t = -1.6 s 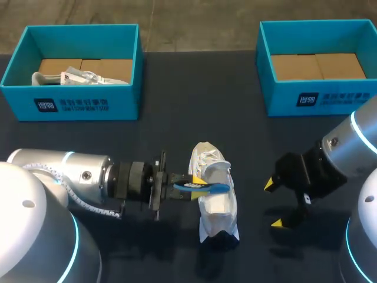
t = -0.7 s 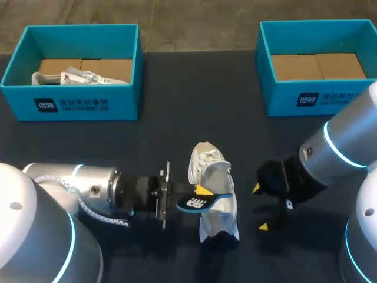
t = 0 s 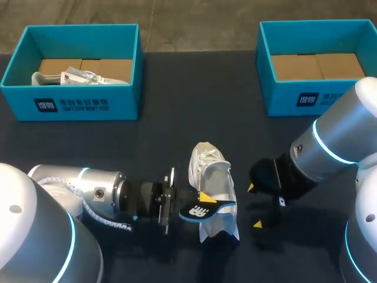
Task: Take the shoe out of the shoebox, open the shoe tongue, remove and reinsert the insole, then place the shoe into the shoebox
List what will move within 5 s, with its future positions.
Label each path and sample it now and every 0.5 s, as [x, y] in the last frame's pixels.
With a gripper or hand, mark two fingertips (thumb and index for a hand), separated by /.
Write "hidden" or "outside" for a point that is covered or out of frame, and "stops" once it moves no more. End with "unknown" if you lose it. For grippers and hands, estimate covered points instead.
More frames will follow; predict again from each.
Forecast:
black and blue insole: [207, 209] [207, 209] [207, 210] [203, 209] [203, 209] [203, 208] [205, 209] [207, 209] [213, 208] [218, 206] [216, 207]
robot's left gripper: [216, 204]/[216, 207] [215, 205]/[215, 208] [217, 205]/[216, 207] [211, 204]/[211, 206] [210, 202]/[210, 204] [209, 201]/[209, 203] [207, 200]/[207, 202] [213, 204]/[213, 206] [220, 203]/[220, 206] [225, 201]/[225, 203] [222, 201]/[222, 203]

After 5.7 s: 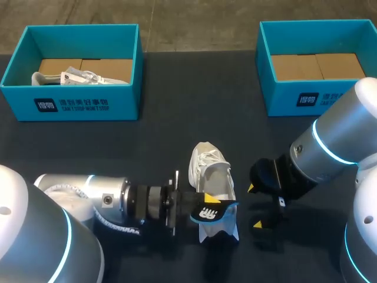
black and blue insole: [213, 210] [211, 208] [210, 208] [211, 207] [212, 205] [214, 203] [215, 202] [214, 203] [217, 203] [219, 201] [221, 199]
robot's left gripper: [220, 204]/[220, 206] [219, 203]/[219, 205] [216, 202]/[216, 204] [216, 201]/[216, 203] [215, 200]/[215, 202] [217, 197]/[217, 199] [218, 197]/[218, 199] [217, 196]/[217, 198] [219, 197]/[219, 199] [221, 196]/[221, 198] [222, 194]/[221, 196]

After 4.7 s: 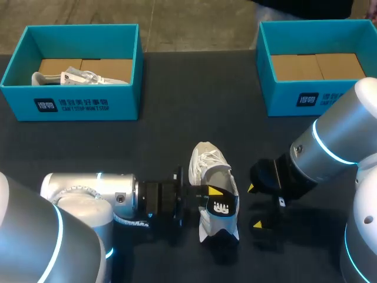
black and blue insole: [221, 200] [221, 198] [216, 200] [216, 207] [216, 210] [216, 200] [217, 194] [219, 193] [220, 192] [221, 191] [220, 194]
hand on the left: outside outside [231, 2]/[227, 5] [232, 5]/[228, 9] [239, 14]/[234, 17] [247, 25]/[242, 28] outside outside outside outside outside
robot's left gripper: [221, 196]/[221, 198] [222, 194]/[222, 195] [222, 188]/[222, 198] [223, 190]/[223, 201] [223, 194]/[223, 205] [223, 200]/[223, 203] [225, 197]/[225, 199] [226, 199]/[226, 201] [226, 196]/[226, 198] [227, 195]/[227, 198] [229, 194]/[228, 202]

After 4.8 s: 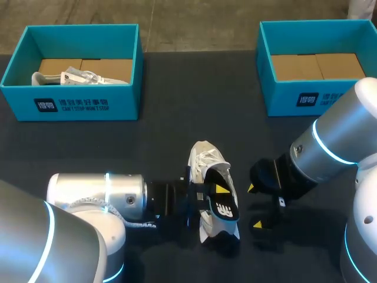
black and blue insole: [221, 194] [218, 195] [217, 190] [217, 189] [218, 188] [219, 188] [219, 189] [217, 188] stops
robot's left gripper: [228, 194]/[228, 200] [228, 195]/[228, 204] [223, 200]/[223, 204] [223, 201]/[223, 203] [223, 197]/[223, 199] [223, 195]/[223, 197] [225, 191]/[225, 200] [224, 194]/[224, 203] [222, 201]/[222, 203] [223, 196]/[223, 198] [224, 190]/[224, 201]

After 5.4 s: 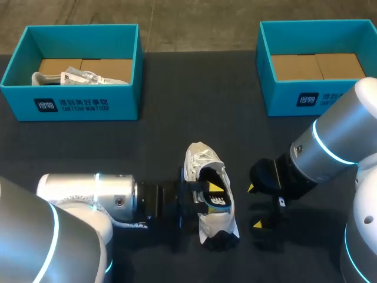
robot's left gripper: [222, 191]/[222, 203] [220, 200]/[220, 202] [220, 199]/[220, 201] [222, 193]/[221, 197] [220, 191]/[220, 202] [218, 201]/[218, 203] [220, 198]/[220, 199] [224, 195]/[223, 203] [217, 193]/[216, 206] [207, 194]/[204, 207] [198, 189]/[194, 200]

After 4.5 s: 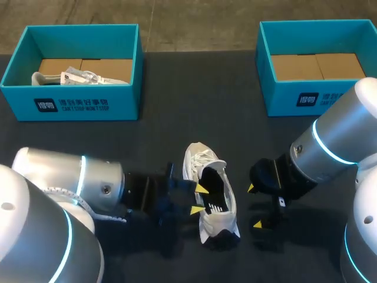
robot's left gripper: [207, 194]/[204, 207] [198, 189]/[194, 200] [183, 192]/[183, 193] [180, 192]/[179, 192] [179, 200]/[178, 200] [188, 201]/[187, 201] [192, 199]/[192, 200] [199, 199]/[198, 199] [199, 201]/[198, 201] [210, 205]/[209, 205] [209, 213]/[209, 213]
robot's right gripper: [257, 225]/[252, 194] [257, 225]/[252, 194] [257, 225]/[252, 194] [260, 225]/[254, 194] [277, 221]/[268, 191] [300, 203]/[293, 174] [303, 199]/[296, 171] [309, 188]/[302, 161] stops

